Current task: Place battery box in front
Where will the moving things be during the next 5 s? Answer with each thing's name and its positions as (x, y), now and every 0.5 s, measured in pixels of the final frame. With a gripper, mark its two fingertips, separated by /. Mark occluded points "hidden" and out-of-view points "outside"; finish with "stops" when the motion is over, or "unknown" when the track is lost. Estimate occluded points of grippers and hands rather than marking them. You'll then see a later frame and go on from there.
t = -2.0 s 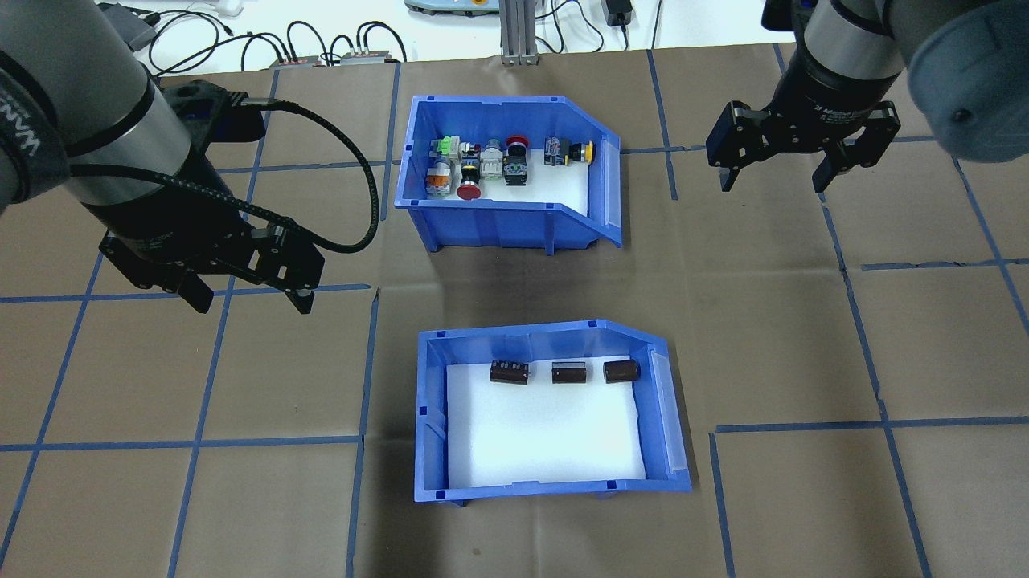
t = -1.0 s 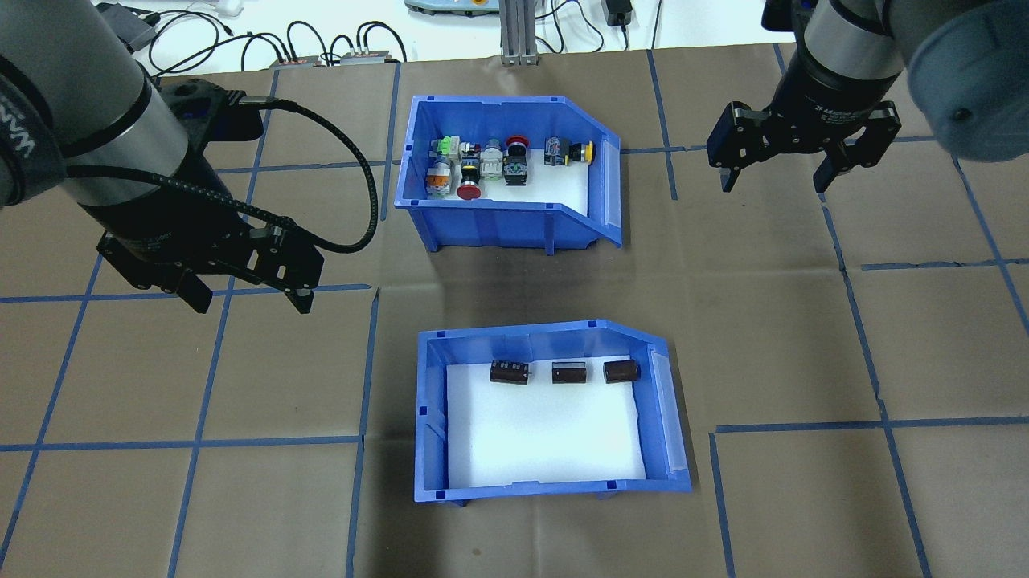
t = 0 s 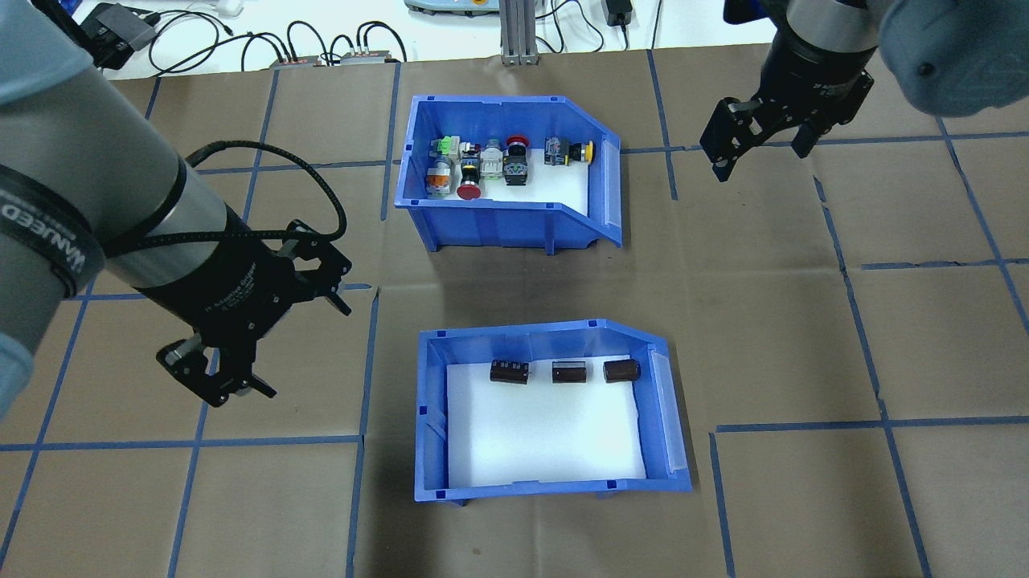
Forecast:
blue bin with black batteries: (550, 411) (550, 411) (550, 411) (550, 411) (550, 411) (550, 411) (550, 411) (550, 413) (555, 407) (526, 376) (479, 298)
blue bin with colored push buttons: (510, 173) (510, 173) (510, 173) (510, 173) (510, 173) (510, 173) (509, 162) (535, 143) (635, 127) (747, 129) (797, 167)
left gripper: (272, 395)/(347, 313) (382, 488)/(419, 390) (466, 533)/(470, 434) (509, 544)/(500, 446) (517, 541)/(507, 450) (512, 529)/(505, 451) (510, 502)/(507, 477) (516, 499)/(513, 480) (511, 489)/(510, 470) (476, 459)/(479, 440) (430, 375)/(433, 357)
right gripper: (722, 180)/(801, 156) (633, 176)/(676, 129) (527, 194)/(539, 128) (484, 209)/(488, 139) (476, 221)/(479, 156) (474, 225)/(478, 169) (475, 200)/(477, 176) (500, 182)/(500, 158) (610, 162)/(608, 140) (743, 163)/(738, 142) (826, 216)/(819, 195)

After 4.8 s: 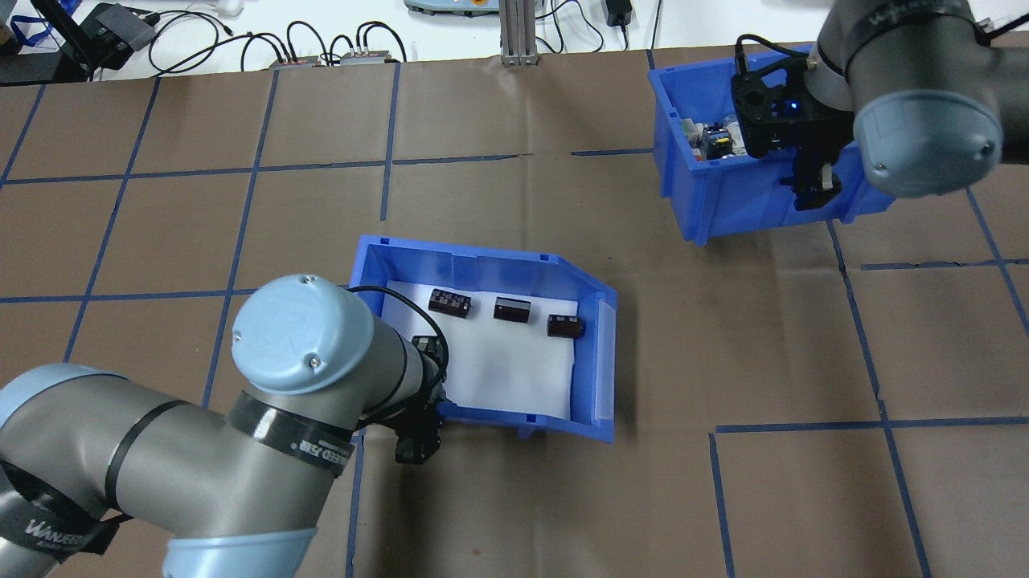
blue bin with black batteries: (482, 337) (475, 251) (495, 188) (520, 149) (533, 152) (533, 158) (530, 164) stops
blue bin with colored push buttons: (777, 146) (821, 192) (831, 216) (832, 226) (831, 226) (833, 241) (835, 259) (824, 284) (792, 303) (743, 317) (689, 330)
left gripper: (431, 417)/(434, 400) (429, 324)/(431, 307) (457, 250)/(457, 231) (487, 205)/(485, 186) (498, 205)/(495, 186) (496, 198)/(497, 165) (489, 188)/(496, 139) (458, 175)/(478, 124) (390, 175)/(441, 129) (319, 192)/(398, 173) (274, 224)/(368, 229)
right gripper: (802, 189)/(796, 169) (854, 247)/(847, 226) (866, 274)/(860, 253) (871, 286)/(865, 265) (873, 286)/(866, 265) (873, 300)/(867, 279) (872, 320)/(866, 299) (860, 351)/(854, 330) (820, 375)/(815, 354) (758, 392)/(754, 371) (691, 409)/(688, 388)

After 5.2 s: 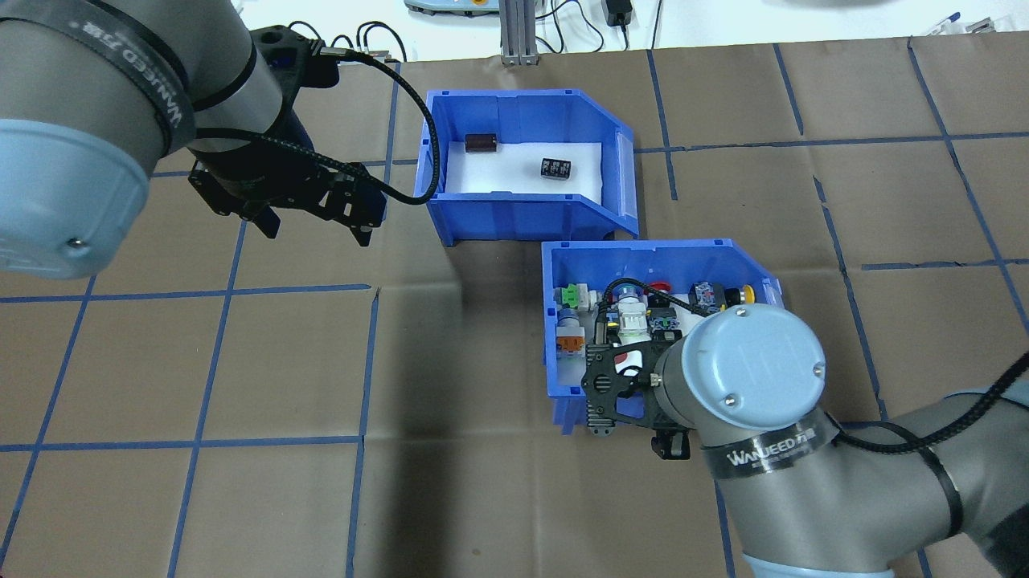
blue bin with colored push buttons: (669, 334) (620, 334) (596, 333) (587, 340) stops
left gripper: (272, 238)/(365, 246) (211, 253)/(307, 257) (183, 288)/(285, 288) (180, 292)/(283, 292) (180, 286)/(283, 284) (180, 284)/(283, 284) (181, 282)/(282, 282) (186, 259)/(288, 259) (187, 257)/(287, 257) (182, 259)/(283, 259) (185, 266)/(287, 264)
right gripper: (666, 414)/(662, 393) (611, 418)/(610, 397) (585, 413)/(583, 392) (579, 421)/(577, 397) (580, 432)/(577, 388) (606, 413)/(605, 330) (660, 342)/(668, 265) (702, 266)/(753, 221) (739, 211)/(833, 193) (727, 190)/(820, 188) (720, 188)/(814, 188)

